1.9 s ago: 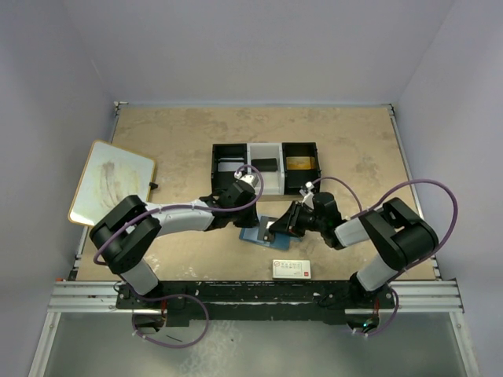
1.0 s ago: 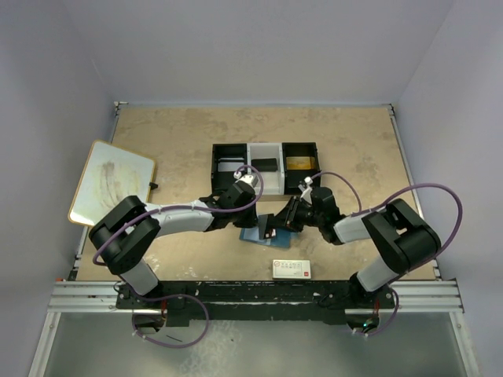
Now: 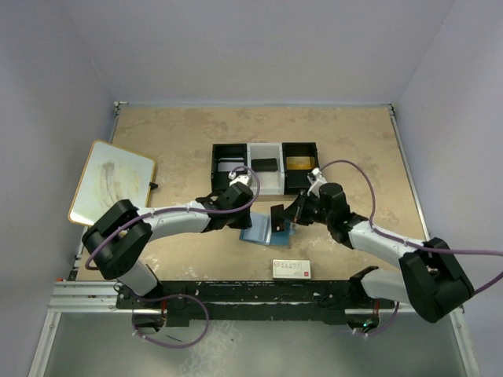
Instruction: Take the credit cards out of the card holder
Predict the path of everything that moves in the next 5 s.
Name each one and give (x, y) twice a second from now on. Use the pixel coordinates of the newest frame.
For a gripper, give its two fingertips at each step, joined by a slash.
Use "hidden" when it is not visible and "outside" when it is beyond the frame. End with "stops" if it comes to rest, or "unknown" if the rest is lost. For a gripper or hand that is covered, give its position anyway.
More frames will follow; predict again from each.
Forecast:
black credit card: (277, 218) (284, 197) (281, 193) (276, 179) (269, 165) (264, 164) stops
robot's left gripper: (250, 223)/(251, 223) (232, 215)/(242, 215) (192, 198)/(215, 195) (137, 189)/(161, 179) (137, 189)/(161, 179) (137, 188)/(161, 179) (137, 188)/(161, 179) (137, 188)/(161, 179) (138, 188)/(162, 180) stops
robot's right gripper: (280, 213)/(280, 213) (288, 194)/(288, 194) (285, 192)/(285, 192) (281, 179)/(281, 179) (274, 165)/(274, 165) (266, 157)/(266, 157) (264, 150)/(264, 150) (262, 153)/(262, 153) (263, 157)/(263, 155) (259, 162)/(260, 157) (256, 165)/(256, 165)

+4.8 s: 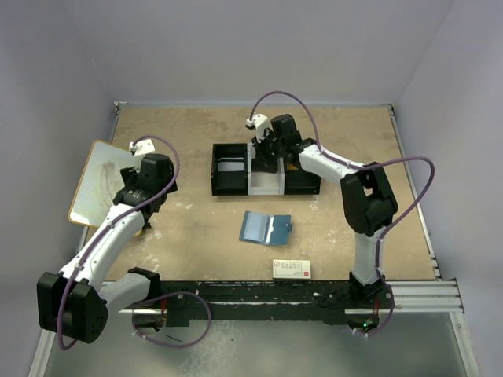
robot's left gripper: (140, 189)/(164, 181) (142, 189)/(165, 182) (142, 189)/(165, 182) (142, 189)/(165, 182) (143, 189)/(166, 182) (143, 189)/(166, 182) (142, 189)/(165, 182) (142, 190)/(166, 183) (144, 190)/(168, 183) (213, 195)/(230, 193) (247, 227)/(262, 227)
robot's right gripper: (255, 157)/(255, 157) (258, 169)/(258, 169) (263, 169)/(263, 169) (261, 168)/(262, 168) (261, 164)/(265, 163) (252, 176)/(269, 175) (246, 213)/(264, 213) (247, 222)/(264, 221) (250, 221)/(256, 222) (255, 220)/(258, 221) (256, 219)/(260, 221)

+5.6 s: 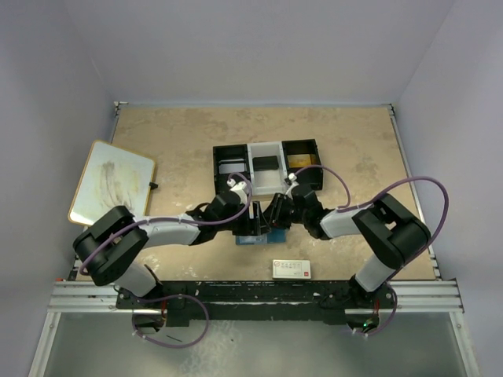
robot's left gripper: (257, 230)/(270, 229) (261, 231)/(274, 230) (271, 228)/(283, 227) (263, 219)/(276, 220) (200, 211)/(219, 204) (187, 210)/(208, 201) (188, 211)/(208, 202) (202, 211)/(222, 204) stops
robot's right gripper: (256, 219)/(261, 221) (258, 215)/(267, 219) (278, 205)/(290, 212) (275, 198)/(286, 203) (248, 206)/(264, 208) (244, 216)/(262, 216) (245, 220)/(260, 219) (245, 218)/(259, 219) (244, 217)/(263, 217) (243, 216)/(260, 215) (240, 219)/(255, 219)

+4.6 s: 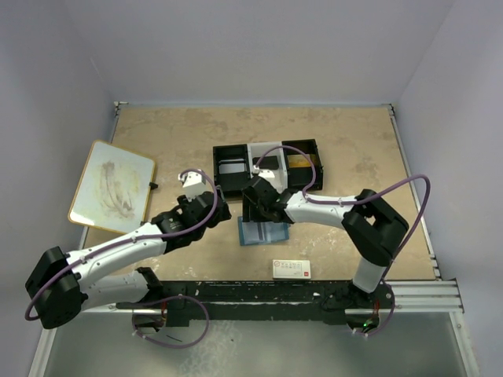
robot's left gripper: (206, 211)/(226, 205) (207, 211)/(227, 205) (235, 224)/(251, 223) (250, 231)/(260, 231) (256, 231)/(260, 231) (250, 230)/(256, 229) (254, 231)/(260, 230) (257, 225)/(257, 225) (254, 220)/(255, 220) (263, 230)/(273, 230) (244, 199)/(258, 199)
robot's right gripper: (243, 216)/(259, 216) (241, 219)/(255, 219) (245, 217)/(258, 219) (245, 217)/(257, 219) (246, 217)/(258, 219) (248, 217)/(259, 219) (248, 216)/(258, 218) (250, 213)/(264, 216) (269, 191)/(287, 198) (282, 191)/(299, 202) (272, 196)/(283, 202)

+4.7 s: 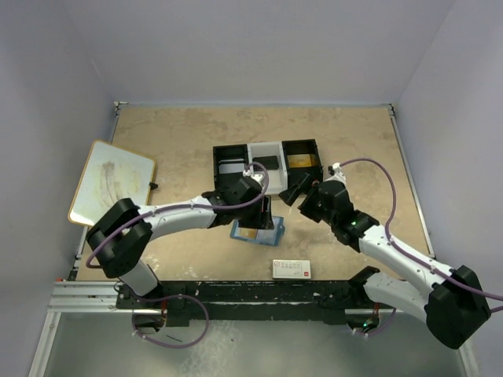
robot's left gripper: (261, 225)/(273, 226) (218, 207)/(232, 205) (223, 207)/(242, 203) (232, 210)/(244, 207) (238, 218)/(245, 217) (242, 222)/(245, 222) (234, 220)/(239, 220) (239, 223)/(241, 223) stops
robot's right gripper: (281, 193)/(298, 204) (260, 209)/(269, 213) (250, 212)/(256, 215) (252, 222)/(256, 225) (251, 221)/(253, 222) (249, 220)/(252, 221) (250, 220)/(252, 221) (250, 218)/(252, 219) (254, 217)/(254, 217) stops

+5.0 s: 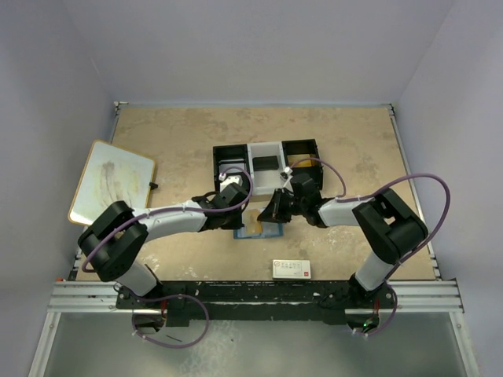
robot's left gripper: (240, 224)/(240, 224) (238, 223)/(240, 223) (253, 219)/(256, 219) (250, 221)/(251, 221) (248, 221)/(249, 221) (248, 221)/(248, 221) (248, 221)/(248, 221) (248, 221)/(248, 221) (252, 219)/(257, 219) (254, 226)/(254, 226) (254, 227)/(254, 227)

